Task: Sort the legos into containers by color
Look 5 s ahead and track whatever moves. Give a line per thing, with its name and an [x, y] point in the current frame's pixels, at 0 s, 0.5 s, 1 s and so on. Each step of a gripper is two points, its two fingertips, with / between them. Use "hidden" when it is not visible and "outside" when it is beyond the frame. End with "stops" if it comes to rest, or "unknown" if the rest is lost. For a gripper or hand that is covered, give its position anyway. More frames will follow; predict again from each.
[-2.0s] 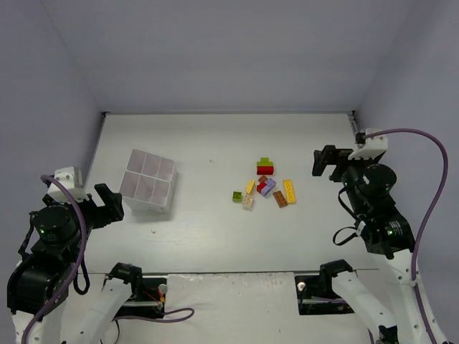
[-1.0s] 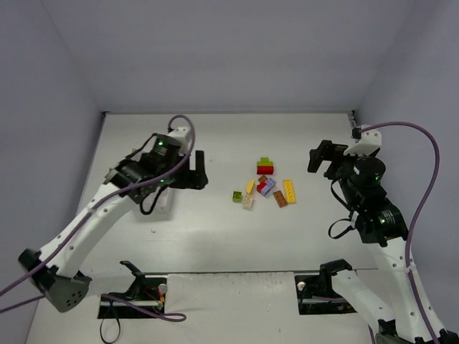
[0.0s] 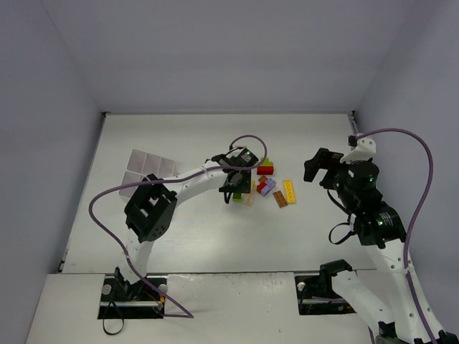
robot's left gripper: [230, 191]/[244, 192] [231, 196]/[239, 196] [198, 163]/[207, 163] [128, 169]/[137, 168] [122, 178]/[131, 177] [123, 180]/[132, 180] [121, 179]/[134, 178] [154, 167]/[166, 166] [228, 171]/[245, 174] [243, 184]/[256, 187] [247, 186]/[252, 188]
robot's right gripper: [306, 162]/[335, 167] [305, 168]/[334, 172] [303, 169]/[332, 173] [298, 170]/[327, 173] [298, 171]/[327, 173] [298, 171]/[327, 173] [298, 172]/[327, 174] [298, 174]/[326, 175] [296, 176]/[325, 178] stops

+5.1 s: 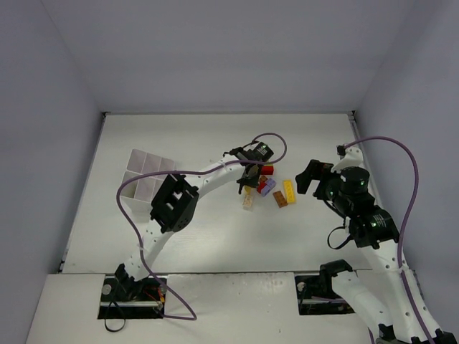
small yellow curved brick: [249, 186] [207, 167] [161, 177] [149, 191] [147, 195] [146, 197] [146, 197] [146, 197] [146, 197] [146, 197] hidden
long yellow plate: [289, 191] [289, 191] [289, 191] [289, 191] [289, 191] [289, 191] [289, 191] [289, 191] [288, 187] [277, 166] [270, 170]
robot's left gripper: [246, 185]/[251, 187] [203, 162]/[209, 163] [148, 177]/[154, 178] [141, 185]/[149, 185] [140, 184]/[152, 185] [152, 177]/[165, 177] [158, 179]/[171, 179] [159, 183]/[171, 183] [162, 184]/[174, 183] [196, 169]/[209, 169] [247, 164]/[260, 165]
robot's right gripper: [297, 177]/[324, 180] [297, 177]/[325, 180] [294, 178]/[322, 180] [294, 178]/[322, 180] [293, 178]/[319, 181] [291, 190]/[308, 194] [285, 193]/[300, 195] [285, 193]/[297, 195] [287, 195]/[295, 196] [274, 173]/[282, 171] [266, 178]/[274, 175]

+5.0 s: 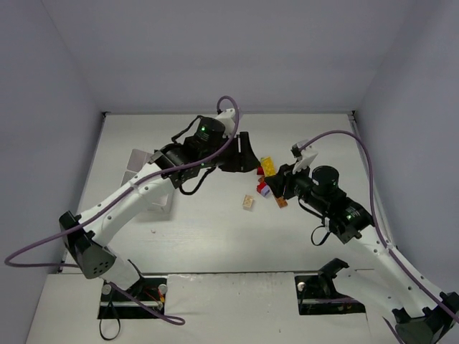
long yellow plate: [270, 170] [270, 172] [242, 178] [159, 181] [148, 188] [147, 190] [147, 191] [147, 191] [147, 191] hidden hidden
brown rectangular plate: [280, 199] [280, 199] [280, 199] [280, 199] [280, 199] [280, 199] [280, 199] [280, 199] [280, 199] [275, 191] [268, 180]
robot's left gripper: [247, 164]/[260, 165] [269, 167]/[275, 167] [241, 164]/[245, 165] [152, 171]/[156, 171] [139, 178]/[144, 178] [139, 175]/[147, 176] [141, 171]/[154, 171] [152, 172]/[165, 171] [154, 174]/[167, 172] [164, 177]/[177, 176] [219, 177]/[234, 178]
robot's right gripper: [266, 178]/[274, 175] [266, 181]/[274, 177] [260, 187]/[280, 178] [262, 188]/[283, 180] [263, 189]/[284, 182] [265, 191]/[286, 186] [272, 195]/[293, 195] [272, 206]/[293, 206] [272, 203]/[289, 203] [271, 208]/[279, 208] [265, 188]/[272, 186]

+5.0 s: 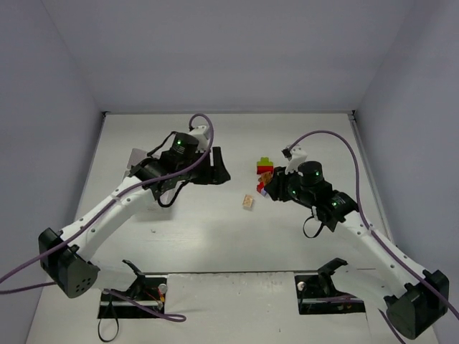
brown rectangular plate: [268, 180] [265, 184] [260, 186] [230, 187] [165, 184] [158, 195] [163, 199] hidden hidden [163, 199] [163, 199]
tan brick: [248, 202] [248, 202] [248, 202] [248, 202] [248, 202] [248, 202] [248, 202] [248, 202] [248, 202] [217, 180] hidden
robot's left gripper: [215, 177]/[231, 178] [254, 175]/[268, 177] [263, 178]/[266, 178] [223, 171]/[227, 172] [159, 175]/[163, 175] [153, 183]/[161, 183] [169, 177]/[184, 178] [239, 188]/[255, 194] [245, 200]/[252, 203] [214, 179]/[222, 181] [164, 167]/[172, 168]
robot's right gripper: [265, 188]/[272, 186] [263, 190]/[269, 187] [262, 192]/[269, 188] [257, 194]/[276, 183] [258, 193]/[277, 184] [259, 194]/[278, 185] [264, 192]/[286, 186] [291, 188]/[315, 194] [292, 188]/[316, 194] [289, 190]/[313, 195] [286, 192]/[309, 197]

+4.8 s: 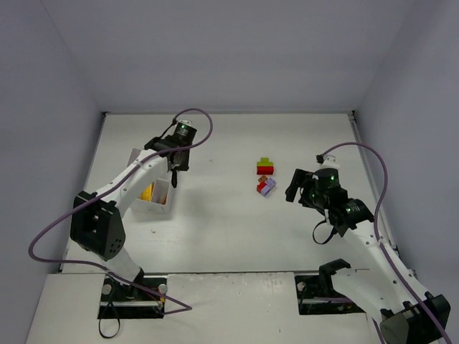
small red brick: [261, 188] [261, 188] [261, 188] hidden [261, 188] [261, 188] [261, 188] hidden hidden [255, 188] [231, 191]
lavender brick: [265, 191] [265, 191] [265, 191] [265, 191] hidden hidden hidden hidden hidden hidden [227, 197]
robot's left gripper: [173, 165]/[181, 166] [162, 170]/[170, 171] [162, 169]/[173, 170] [171, 164]/[183, 165] [170, 174]/[182, 174] [167, 180]/[180, 180] [167, 180]/[179, 181] [168, 181]/[180, 181] [168, 182]/[180, 182] [170, 184]/[185, 184] [196, 180]/[213, 178]
robot's right gripper: [287, 192]/[310, 196] [286, 192]/[309, 197] [282, 194]/[305, 198] [268, 197]/[286, 196] [255, 199]/[274, 194] [252, 195]/[269, 189] [253, 196]/[268, 190] [258, 198]/[270, 193] [260, 197]/[270, 193] [259, 198]/[266, 194] [228, 195]/[234, 188]

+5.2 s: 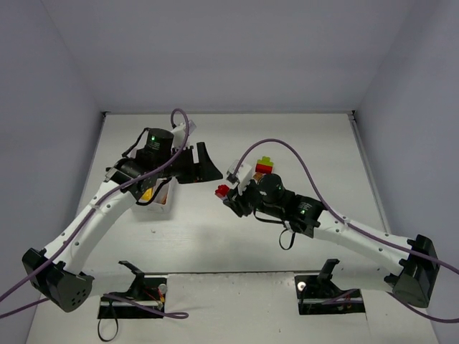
small red brick: [222, 191] [222, 192] [224, 192] [206, 183] [179, 168] hidden [142, 158] [138, 167] [137, 168] hidden hidden
lavender brick: [227, 197] [227, 198] [228, 198] [231, 199] [237, 200] [240, 200] [244, 202] [246, 201] [246, 200] [245, 198] [243, 196]
robot's left gripper: [206, 177]/[222, 176] [218, 183]/[232, 182] [225, 187]/[231, 187] [212, 180]/[218, 179] [156, 156]/[165, 156] [131, 149]/[140, 149] [134, 152]/[143, 152] [131, 154]/[141, 154] [137, 152]/[151, 153] [204, 158]/[220, 158] [234, 186]/[249, 189]
robot's right gripper: [224, 201]/[230, 193] [225, 200]/[230, 193] [226, 201]/[232, 193] [231, 202]/[237, 194] [236, 205]/[241, 198] [238, 205]/[244, 198] [242, 207]/[249, 200] [244, 205]/[251, 198] [246, 206]/[252, 199] [244, 202]/[250, 194] [242, 199]/[248, 191]

